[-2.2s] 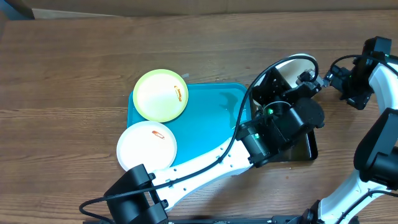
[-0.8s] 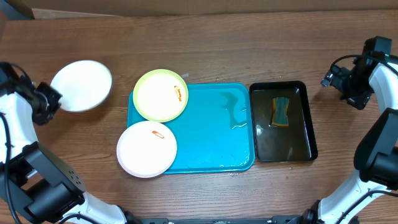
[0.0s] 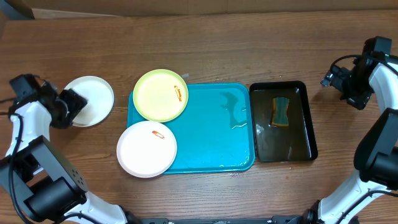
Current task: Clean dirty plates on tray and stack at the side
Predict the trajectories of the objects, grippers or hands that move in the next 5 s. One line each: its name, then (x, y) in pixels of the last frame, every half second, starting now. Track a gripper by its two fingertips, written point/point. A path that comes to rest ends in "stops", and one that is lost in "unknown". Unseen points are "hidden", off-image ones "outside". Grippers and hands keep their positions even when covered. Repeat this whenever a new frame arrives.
yellow plate: (160, 95) (160, 95) (160, 95) (160, 95) (160, 95) (160, 95) (174, 95) stops
robot's left gripper: (76, 113)/(87, 100) (126, 94)/(138, 88) (131, 97)/(141, 93) (132, 101)/(139, 99) (132, 105)/(136, 103) (134, 104)/(136, 103) (152, 102)/(152, 102) (168, 106)/(174, 105) (145, 92)/(152, 90) (144, 101)/(152, 99) (149, 98)/(152, 97)

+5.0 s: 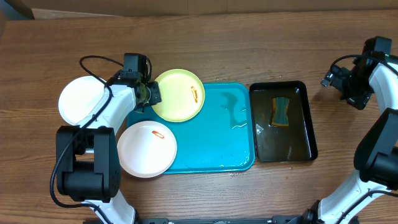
yellow plate: (177, 95) (190, 98) (205, 103) (221, 111) stops
robot's left gripper: (149, 98)/(152, 97) (162, 102)/(166, 102) (177, 107)/(181, 107) (191, 113)/(195, 113) (192, 114)/(195, 115) (189, 111)/(197, 112) stops
robot's right gripper: (323, 85)/(347, 102) (323, 85)/(347, 102) (323, 85)/(347, 102) (323, 85)/(347, 102) (323, 85)/(347, 102) (323, 85)/(347, 102) (323, 83)/(347, 100) (303, 85)/(320, 103) (273, 100)/(292, 106) (280, 111)/(282, 112) (276, 120)/(279, 121)

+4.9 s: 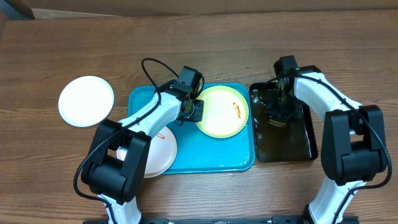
yellow plate: (221, 111) (221, 111) (220, 111) (220, 111) (220, 111) (220, 111) (210, 110) stops
robot's left gripper: (189, 113)/(197, 114) (188, 113)/(195, 113) (189, 109)/(195, 109) (190, 108)/(195, 108) (191, 108)/(195, 108) (193, 107)/(193, 107) (181, 108)/(182, 108) stops
robot's right gripper: (270, 116)/(286, 120) (271, 115)/(286, 118) (273, 111)/(289, 114) (273, 108)/(289, 112) (277, 108)/(278, 108) (275, 109)/(275, 109) (277, 110)/(277, 110) (280, 111)/(282, 111) (282, 105)/(282, 105) (288, 105)/(289, 105) (282, 101)/(282, 101)

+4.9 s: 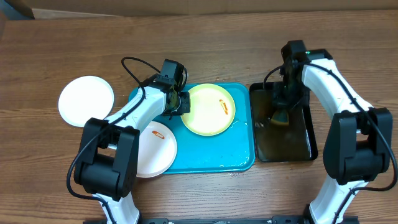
green and yellow sponge: (281, 112) (266, 88) (252, 94) (237, 100) (223, 106) (218, 115) (205, 109) (256, 97) (276, 101) (280, 105) (280, 105)
robot's right gripper: (282, 107)/(282, 107) (263, 81)/(263, 81) (219, 93)/(219, 93) (222, 99)/(228, 94) (224, 103)/(225, 102) (220, 116)/(220, 116) (198, 115)/(199, 115) (258, 96)/(258, 96) (280, 102)/(285, 102) (279, 82)/(298, 84) (306, 67)/(334, 79)

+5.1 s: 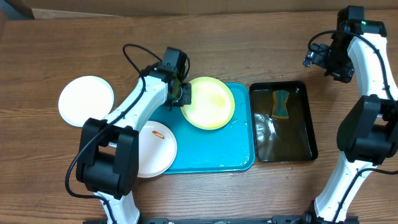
yellow plate: (207, 103) (220, 90) (263, 91) (272, 88) (229, 77) (166, 68) (84, 87) (83, 99) (86, 101) stops
robot's left gripper: (181, 100)/(181, 100) (193, 79)/(193, 79) (243, 75)/(243, 75) (270, 75)/(270, 75) (239, 81)/(239, 81) (132, 71)/(133, 71) (49, 108)/(49, 108) (61, 119)/(71, 103) (92, 110)/(102, 99) (111, 139)/(119, 134) (114, 159)/(122, 154)

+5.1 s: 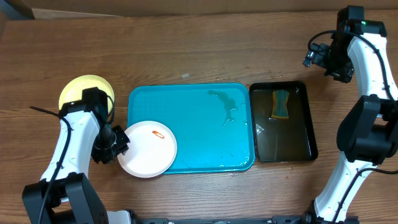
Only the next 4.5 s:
pale pink plate: (147, 149) (147, 149) (148, 149) (152, 141) (169, 130) (188, 121) (194, 118) (194, 120) stops
robot's left gripper: (115, 160)/(123, 155) (117, 163)/(125, 158) (119, 163)/(124, 160) (127, 156)/(128, 156) (145, 133)/(145, 133) (168, 119)/(168, 119) (166, 119)/(166, 119) (166, 121)/(166, 121) (166, 127)/(170, 126) (166, 128)/(170, 127)
robot's right gripper: (307, 67)/(334, 79) (307, 66)/(334, 79) (306, 66)/(334, 79) (307, 67)/(334, 79) (307, 67)/(334, 79) (307, 67)/(334, 79) (307, 66)/(334, 79) (309, 75)/(331, 84) (270, 84)/(295, 86) (274, 110)/(294, 112)

